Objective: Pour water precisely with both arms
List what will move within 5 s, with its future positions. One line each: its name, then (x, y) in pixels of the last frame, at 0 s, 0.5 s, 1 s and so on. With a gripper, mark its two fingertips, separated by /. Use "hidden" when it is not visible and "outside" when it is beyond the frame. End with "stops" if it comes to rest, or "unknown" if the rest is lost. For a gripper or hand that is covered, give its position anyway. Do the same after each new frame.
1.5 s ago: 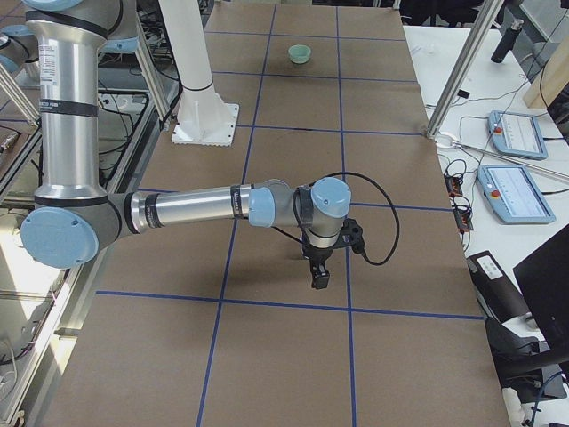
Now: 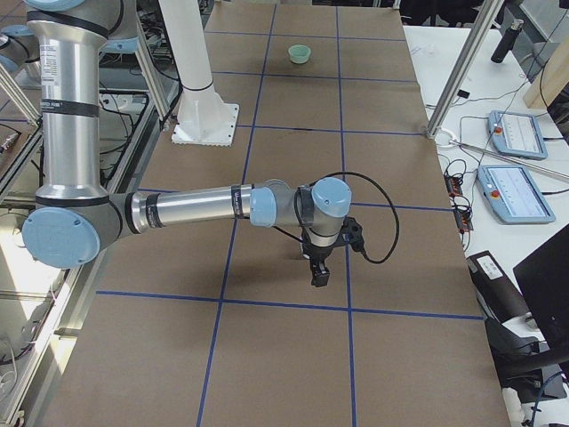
light green bowl: (300, 54) (300, 54) (300, 54) (300, 54) (299, 55) (299, 55) (307, 64) (312, 80) (307, 107) (305, 117) (304, 121)
robot's left gripper: outside/(320, 2) (322, 0)/(319, 8) (318, 25)/(315, 32) (307, 39)/(304, 47) (304, 43)/(301, 50) (302, 49)/(301, 51) (307, 57)/(307, 57) (312, 78)/(312, 78) (306, 105)/(306, 105) (303, 114)/(303, 114) (303, 119)/(303, 119)

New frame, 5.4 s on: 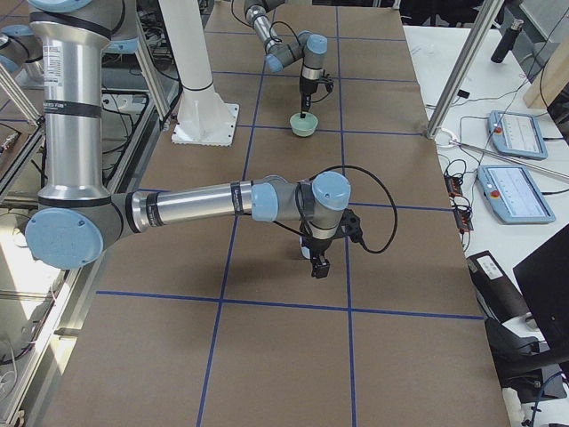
robot's left gripper: (303, 119)/(303, 119) (304, 117)/(304, 118) (303, 115)/(303, 116) (302, 113)/(303, 117) (309, 94)/(310, 99) (310, 71)/(311, 76) stops
robot's right gripper: (305, 247)/(315, 274) (306, 246)/(315, 273) (306, 246)/(316, 273) (306, 246)/(316, 273) (306, 242)/(316, 269) (302, 240)/(314, 265) (295, 245)/(309, 268) (292, 239)/(308, 261) (291, 240)/(308, 260) stops

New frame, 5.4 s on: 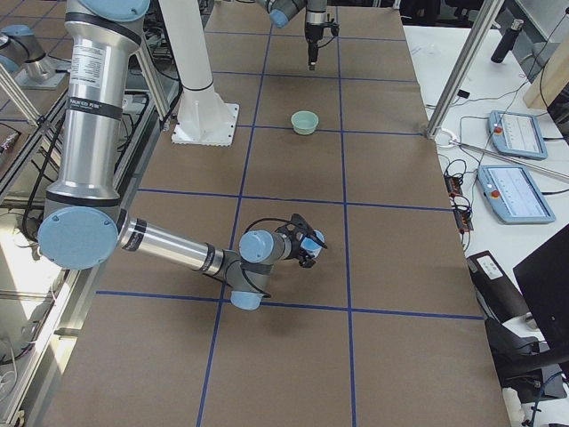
light blue cup: (311, 245) (311, 245) (311, 245) (311, 245) (311, 244) (311, 244) (312, 243) (312, 242) (313, 239) (315, 235) (322, 217)
robot's right gripper: (296, 237)/(312, 257) (298, 238)/(315, 257) (300, 238)/(316, 257) (300, 238)/(317, 257) (300, 237)/(316, 255) (300, 237)/(316, 255) (302, 238)/(318, 255) (304, 238)/(320, 255) (305, 238)/(320, 255) (307, 236)/(320, 249) (315, 215)/(327, 228)

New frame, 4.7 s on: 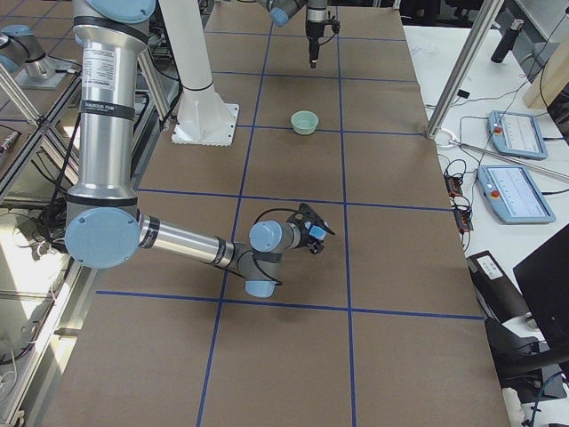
light blue cup: (316, 233) (326, 207) (331, 177) (325, 147) (312, 127) (303, 122) (299, 119) stops
robot's left gripper: (312, 65)/(313, 70) (315, 63)/(316, 67) (319, 57)/(320, 62) (324, 52)/(324, 57) (328, 48)/(328, 54) (330, 45)/(329, 51) stops
robot's right gripper: (309, 229)/(322, 242) (319, 204)/(332, 217) (329, 176)/(341, 188) (322, 141)/(333, 151) (301, 124)/(311, 131) (293, 120)/(303, 125) stops

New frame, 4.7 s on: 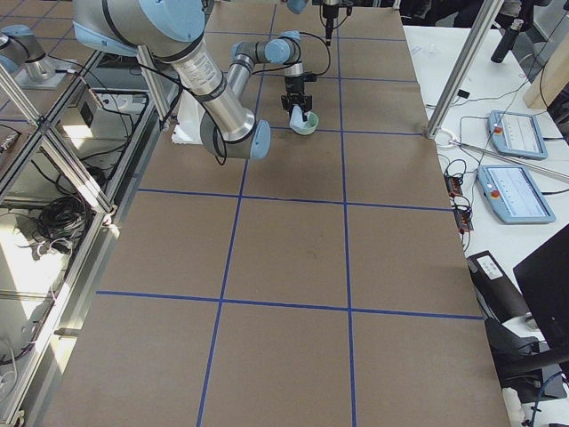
light blue cup: (298, 117) (299, 116) (300, 114) (300, 114) (300, 115) (306, 130) (313, 148) (319, 169) (324, 192) (327, 206) (330, 219)
robot's right gripper: (292, 122)/(304, 122) (292, 121)/(305, 121) (294, 119)/(306, 119) (295, 116)/(308, 115) (295, 119)/(307, 119) (297, 123)/(308, 127) (303, 138)/(314, 145) (313, 168)/(323, 179) (319, 190)/(327, 204) (326, 213)/(334, 228) (328, 222)/(336, 237)

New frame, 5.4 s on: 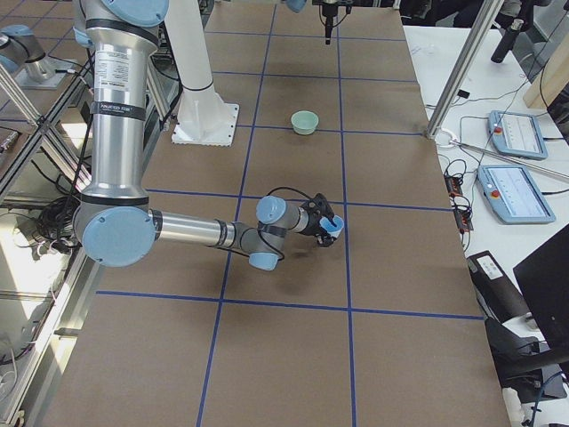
robot's left gripper: (329, 39)/(328, 45) (329, 39)/(328, 45) (329, 39)/(328, 45) (329, 39)/(328, 45) (329, 39)/(328, 45) (329, 39)/(328, 45) (329, 42)/(328, 49) (316, 76)/(316, 83) (312, 100)/(312, 107) (305, 108)/(305, 114) (302, 111)/(302, 117)
robot's right gripper: (327, 224)/(334, 239) (326, 225)/(333, 240) (322, 224)/(333, 244) (316, 228)/(326, 249) (301, 238)/(312, 260) (296, 252)/(305, 275) (310, 266)/(319, 292) (331, 276)/(343, 303) (333, 279)/(345, 308) stops

